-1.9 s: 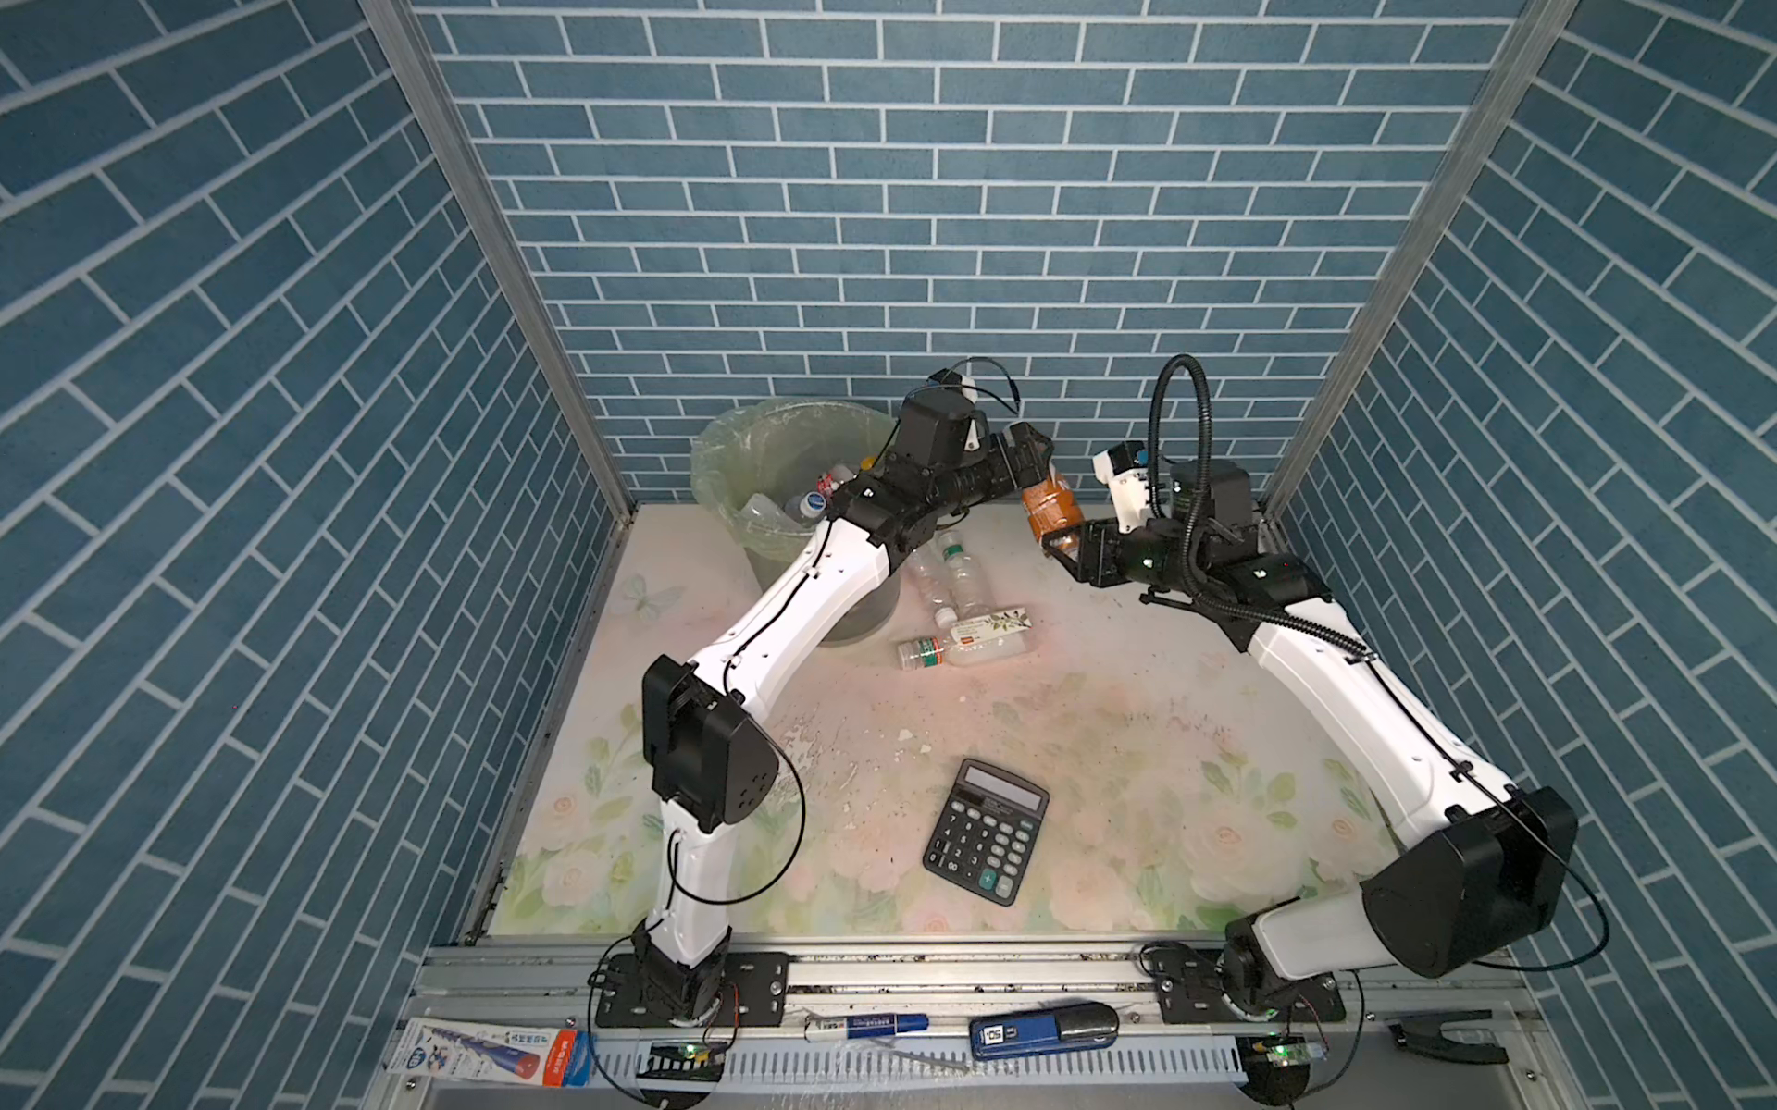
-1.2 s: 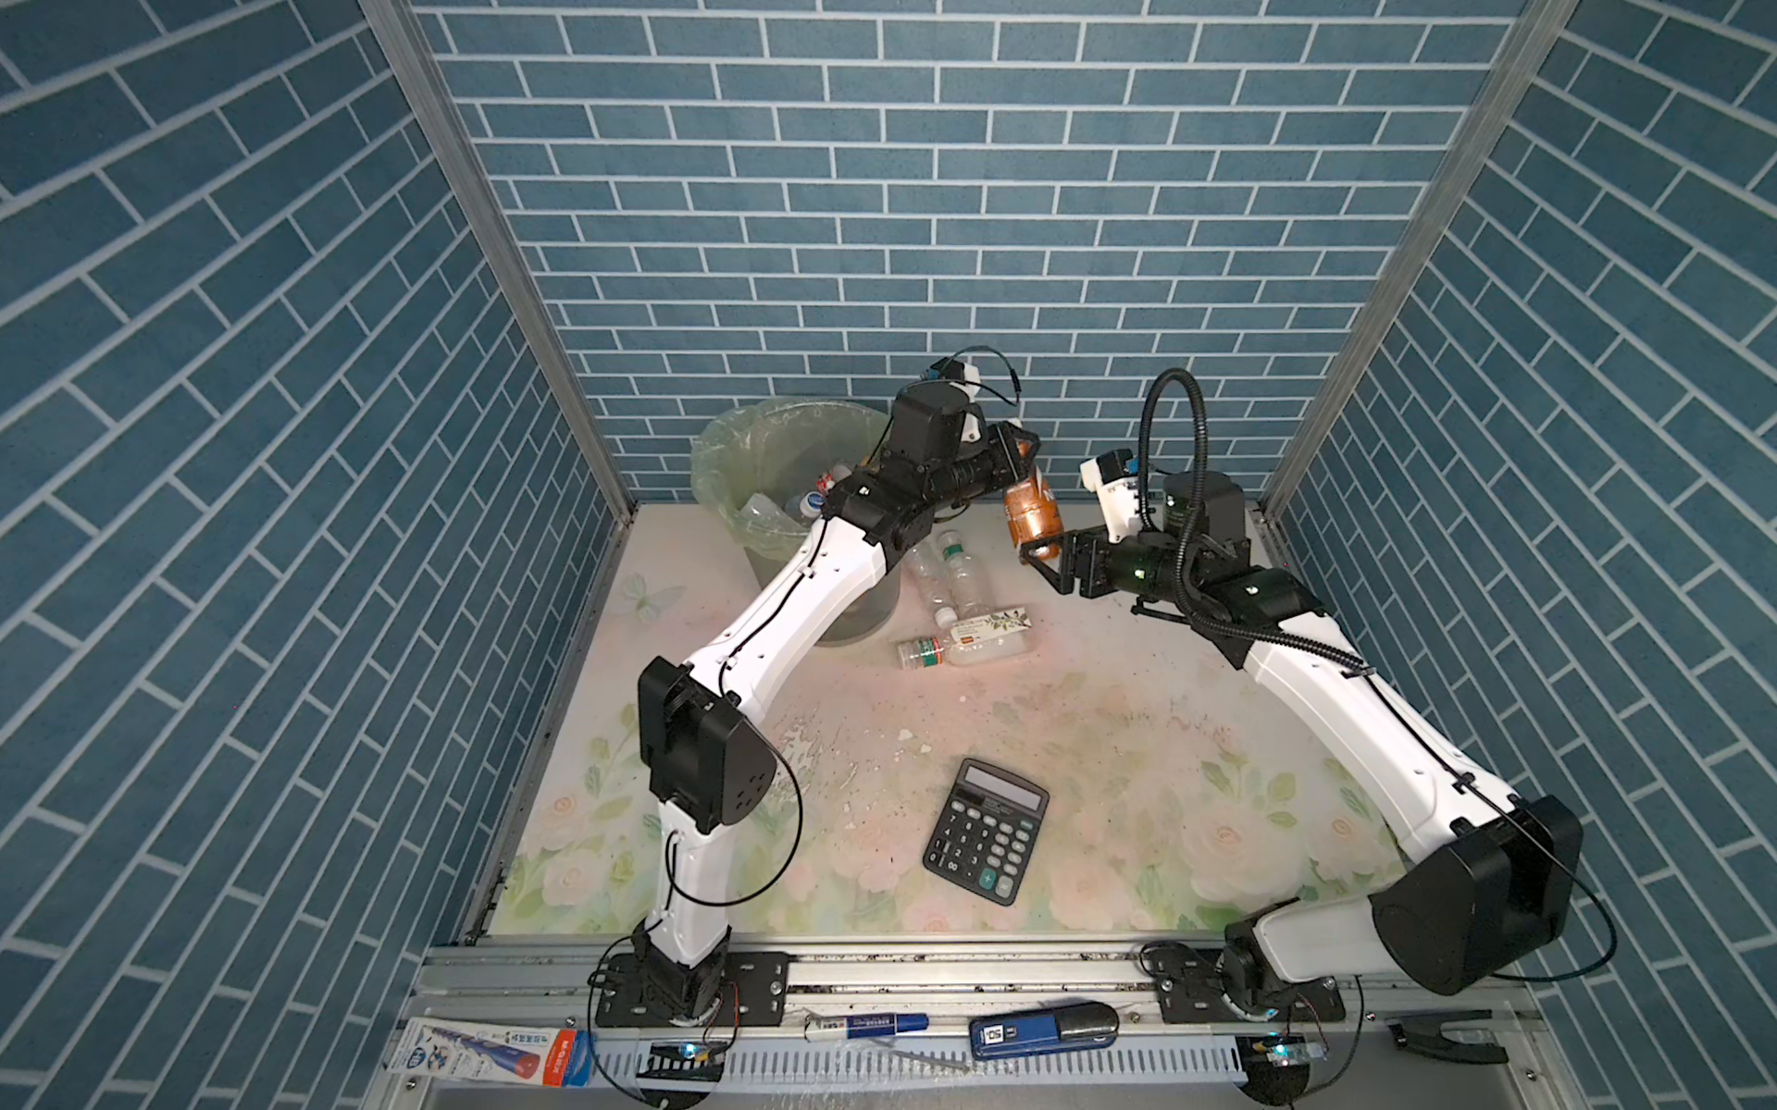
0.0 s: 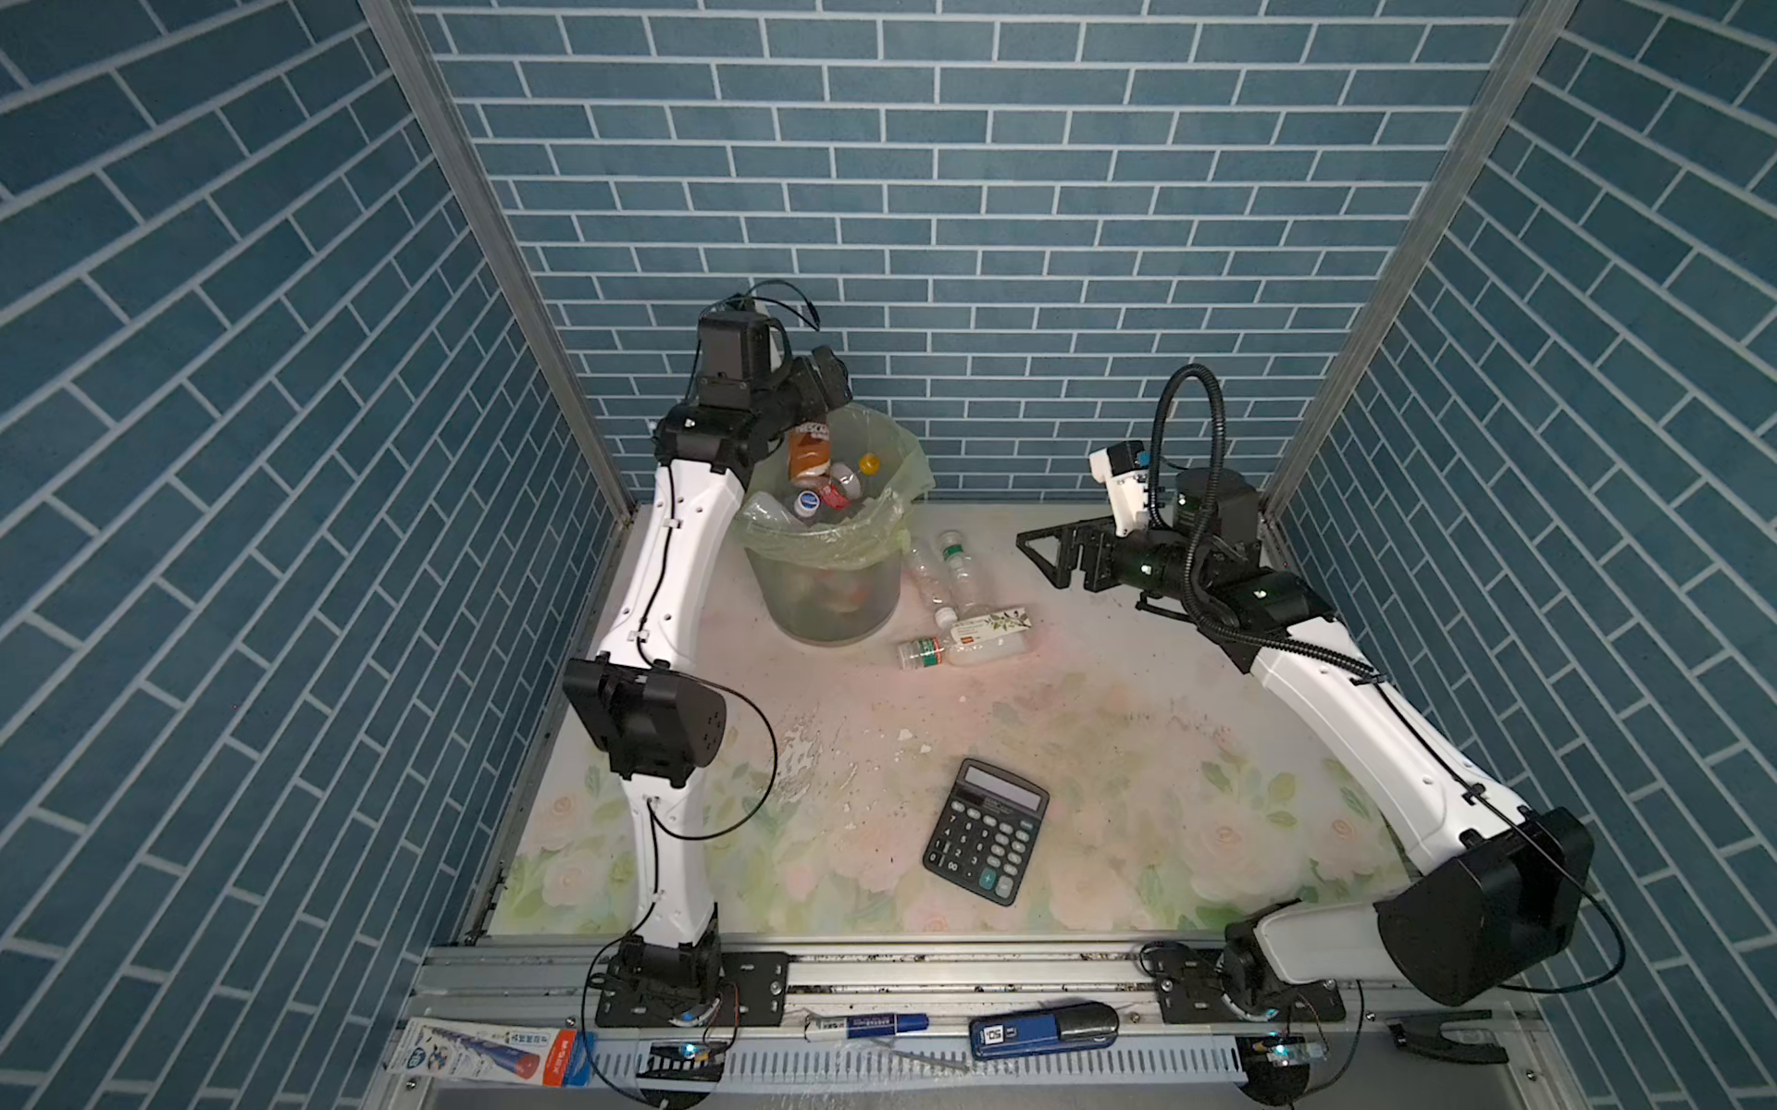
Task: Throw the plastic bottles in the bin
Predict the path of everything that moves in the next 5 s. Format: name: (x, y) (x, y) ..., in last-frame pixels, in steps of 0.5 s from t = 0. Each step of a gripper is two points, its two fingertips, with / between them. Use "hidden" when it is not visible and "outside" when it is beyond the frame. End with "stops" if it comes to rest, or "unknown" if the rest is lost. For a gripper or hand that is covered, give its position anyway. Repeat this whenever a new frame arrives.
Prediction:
orange tea bottle: (808, 444) (847, 477) stops
bottle with white floral label: (969, 638) (969, 638) (969, 638) (965, 663) (946, 682) (939, 683) (937, 673) (936, 660) (983, 594) (1016, 549) (1016, 534)
robot's left gripper: (781, 393)/(843, 365) (805, 367)/(880, 353) (828, 514)/(894, 502) (840, 532)/(904, 522) (845, 565)/(907, 554) (835, 569)/(898, 558) (830, 577)/(893, 564) (825, 577)/(888, 560) (887, 525)/(945, 501) (951, 490)/(1006, 461) (977, 478)/(1007, 464)
robot's right gripper: (1019, 540)/(1067, 530) (994, 592)/(1045, 595) (965, 588)/(1017, 588) (965, 628)/(1014, 625) (967, 644)/(1021, 636) (931, 700)/(983, 677) (940, 731)/(985, 706) (952, 697)/(983, 679) (992, 637)/(1026, 622) (1017, 596)/(1053, 582) (1008, 580)/(1042, 567)

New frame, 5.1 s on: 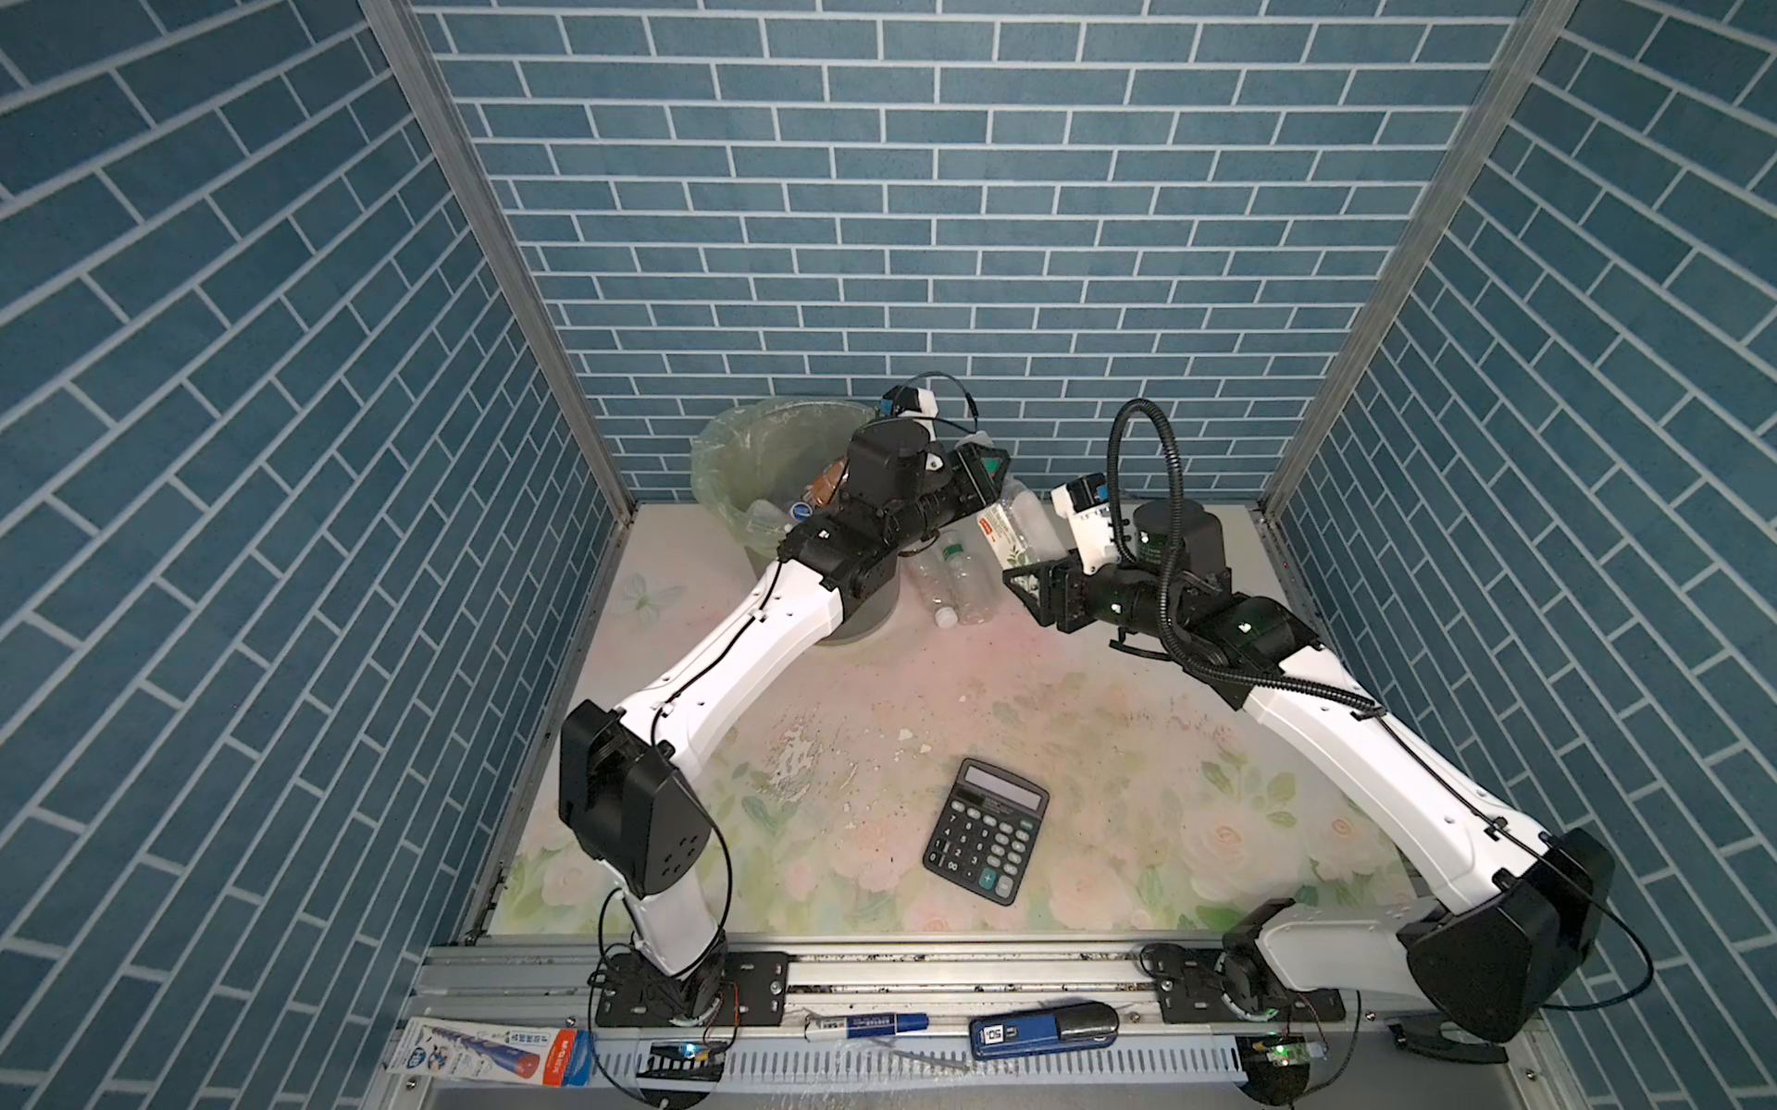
bottle with white floral label: (1016, 530) hidden hidden hidden hidden (847, 481) stops
robot's left gripper: (979, 469)/(1006, 456) (880, 385)/(911, 377) (737, 240)/(785, 244) (806, 269)/(846, 282) (806, 313)/(882, 352) (847, 378)/(937, 402) (868, 560)/(944, 566) (882, 605)/(952, 602) (884, 617)/(952, 610) (878, 629)/(946, 620) (870, 630)/(937, 620)
robot's right gripper: (1005, 577)/(1041, 563) (999, 572)/(1056, 551) (993, 569)/(1048, 551) (981, 578)/(1035, 562) (978, 580)/(1032, 564) (1004, 558)/(1061, 560) (983, 557)/(1037, 562) (971, 570)/(1020, 572) (942, 595)/(987, 592) (960, 594)/(990, 592) (963, 597)/(993, 595)

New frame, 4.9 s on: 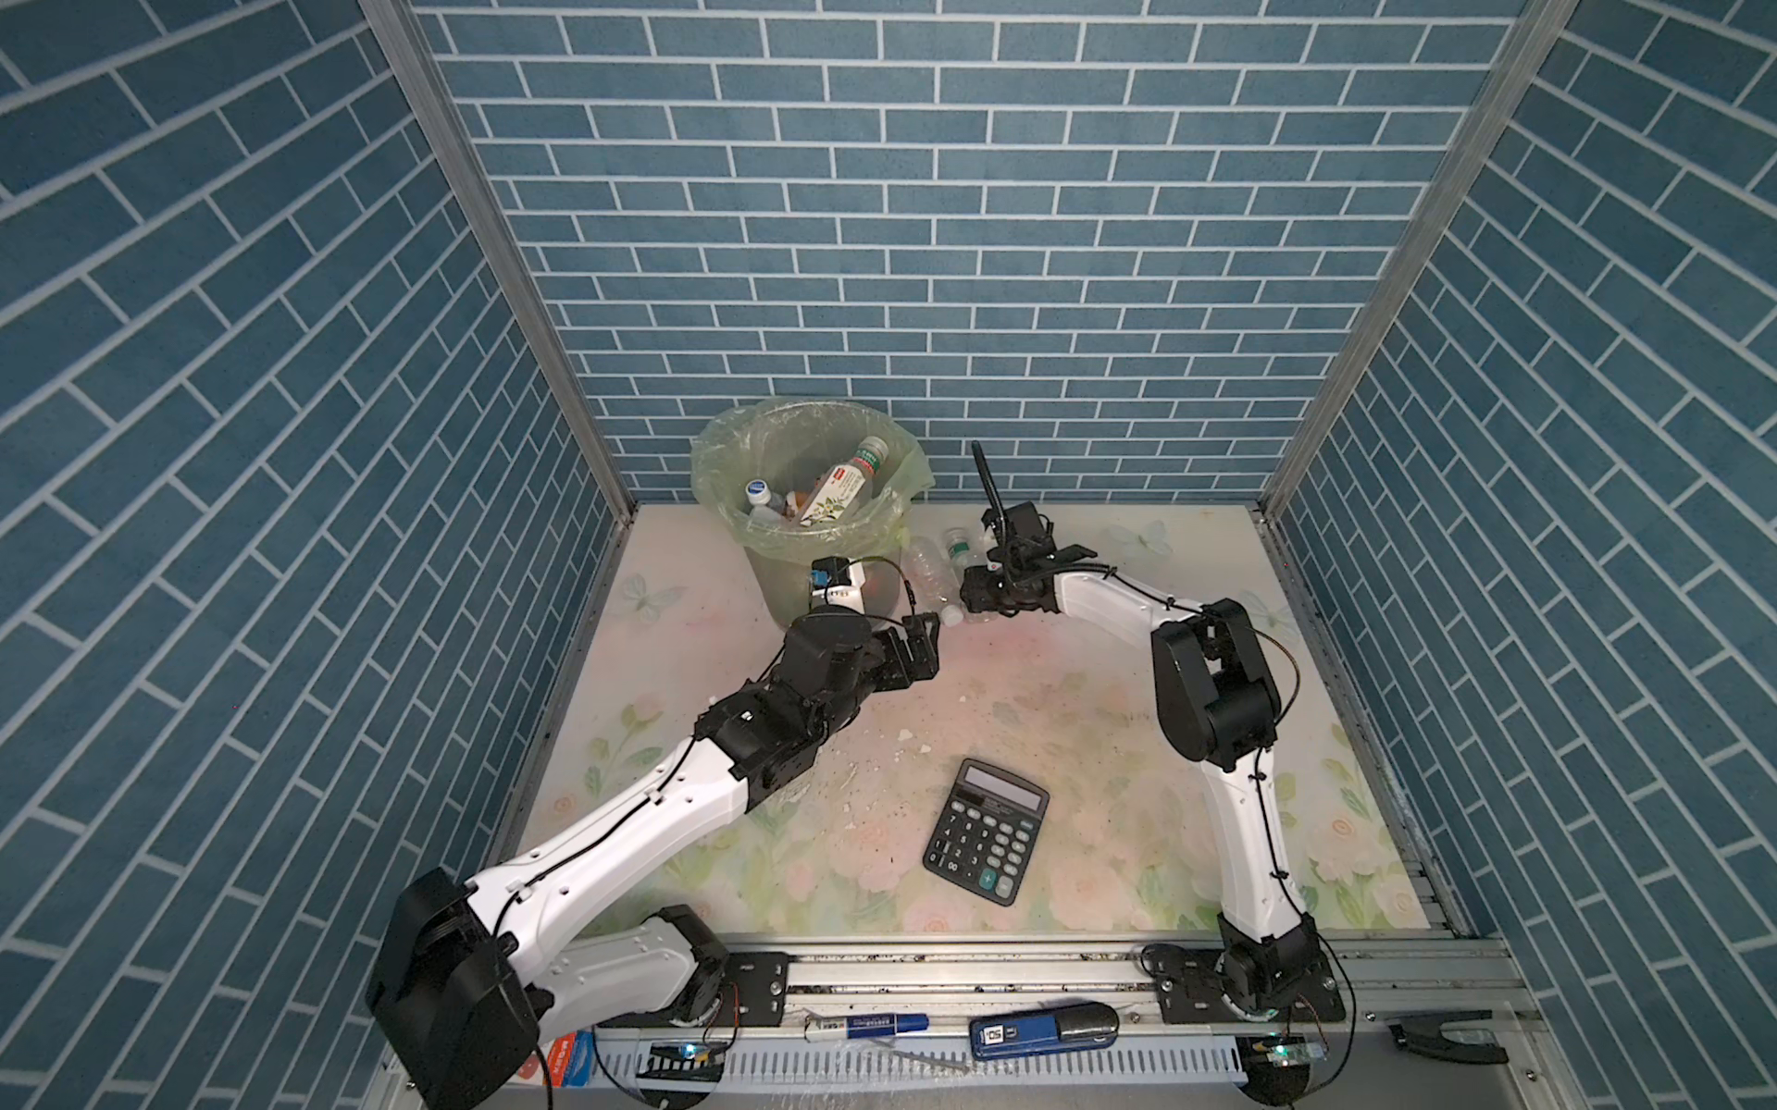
clear bottle with green neck band: (969, 572) (983, 576) (1010, 551) (1023, 528) (1014, 524) (995, 517) hidden hidden hidden hidden (816, 438)
robot's left gripper: (870, 630)/(938, 620) (870, 631)/(937, 619) (900, 589)/(968, 577) (960, 497)/(1014, 469) (993, 475)/(1022, 460) (983, 466)/(1008, 456) (844, 326)/(881, 323) (767, 286)/(807, 290) (741, 356)/(824, 369) (791, 414)/(876, 416) (802, 510)/(876, 497)
robot's right gripper: (961, 595)/(991, 592) (976, 607)/(1007, 604) (1003, 589)/(1037, 586) (1021, 560)/(1053, 553) (1011, 560)/(1040, 550) (998, 562)/(1049, 541) (1004, 551)/(1057, 527) (990, 557)/(1042, 537) (986, 558)/(1038, 542) (976, 558)/(1030, 555) (945, 566)/(991, 566)

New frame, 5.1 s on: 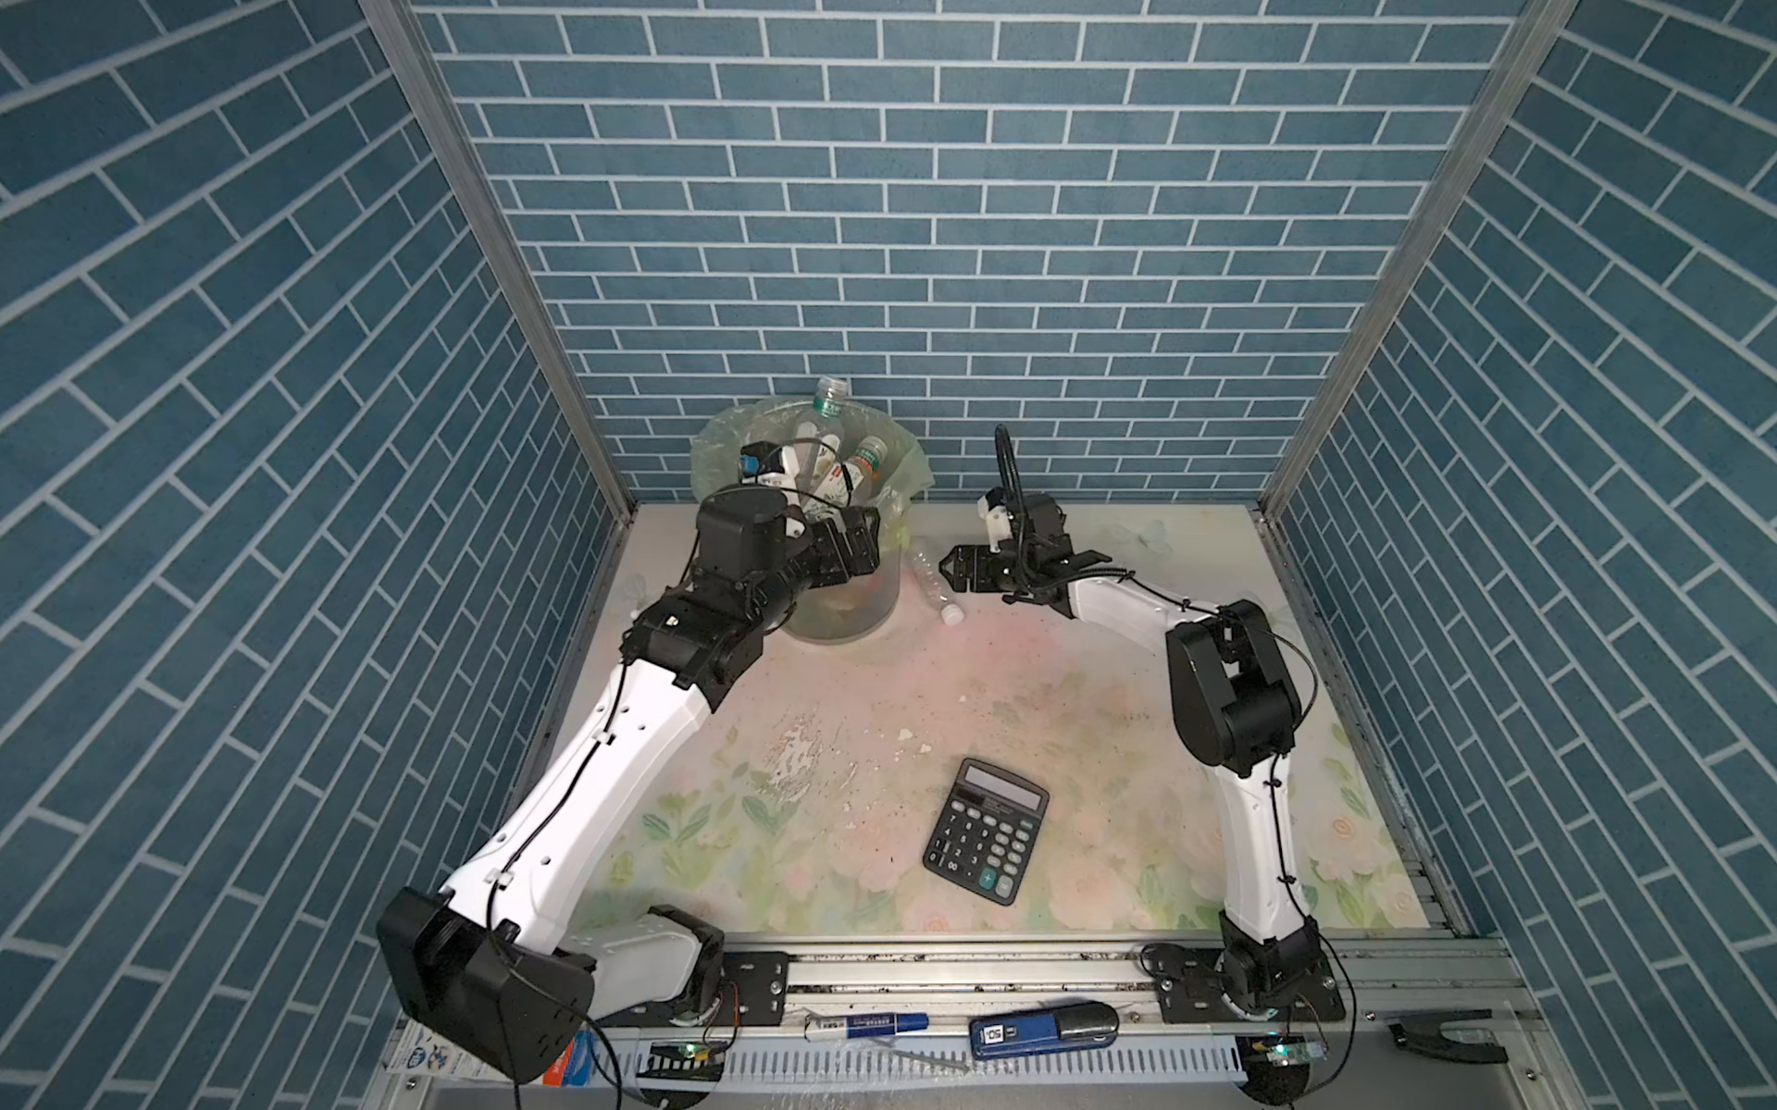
clear ribbed bottle with white cap: (933, 583) (930, 577) (958, 563) (989, 547) (991, 547) (980, 541) (855, 411) hidden (849, 438) stops
robot's left gripper: (805, 529)/(877, 515) (812, 558)/(879, 540) (829, 557)/(891, 535) (917, 537)/(974, 514) (955, 524)/(1005, 504) (964, 497)/(992, 488) (827, 316)/(869, 319) (756, 338)/(825, 360) (729, 329)/(820, 350) (630, 475)/(722, 462) (599, 705)/(672, 674)
robot's right gripper: (938, 568)/(981, 567) (918, 598)/(950, 596) (952, 605)/(972, 604) (993, 581)/(1014, 577) (985, 587)/(1003, 581) (969, 587)/(1002, 573) (971, 585)/(1017, 563) (971, 588)/(1016, 566) (969, 588)/(1015, 568) (1095, 563)/(1168, 570) (1190, 625)/(1269, 639)

